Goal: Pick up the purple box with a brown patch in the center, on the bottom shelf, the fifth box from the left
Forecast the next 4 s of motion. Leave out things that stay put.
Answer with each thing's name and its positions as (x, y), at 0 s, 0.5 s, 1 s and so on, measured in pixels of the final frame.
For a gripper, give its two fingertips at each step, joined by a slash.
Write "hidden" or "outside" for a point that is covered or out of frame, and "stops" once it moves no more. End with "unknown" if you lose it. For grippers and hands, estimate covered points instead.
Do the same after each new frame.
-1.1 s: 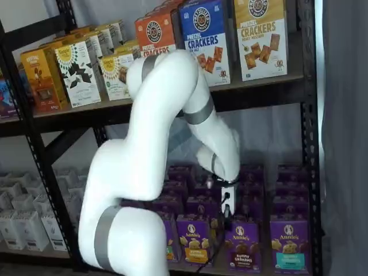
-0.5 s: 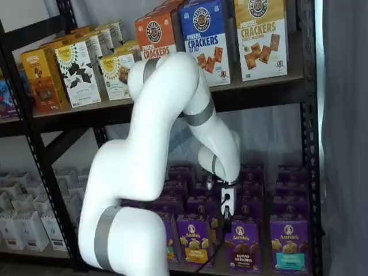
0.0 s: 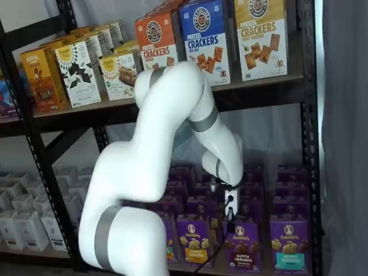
purple box with brown patch: (243, 245) (243, 245) (243, 245) (243, 245) (243, 246) (242, 246) (239, 248) (229, 251) (221, 254)
gripper: (231, 230)/(233, 211) (236, 236)/(238, 217) (237, 240)/(238, 222) (237, 239)/(239, 226) (237, 238)/(238, 229) (237, 237)/(238, 231) (234, 238)/(234, 232) (223, 242)/(224, 235) (215, 243)/(217, 236)

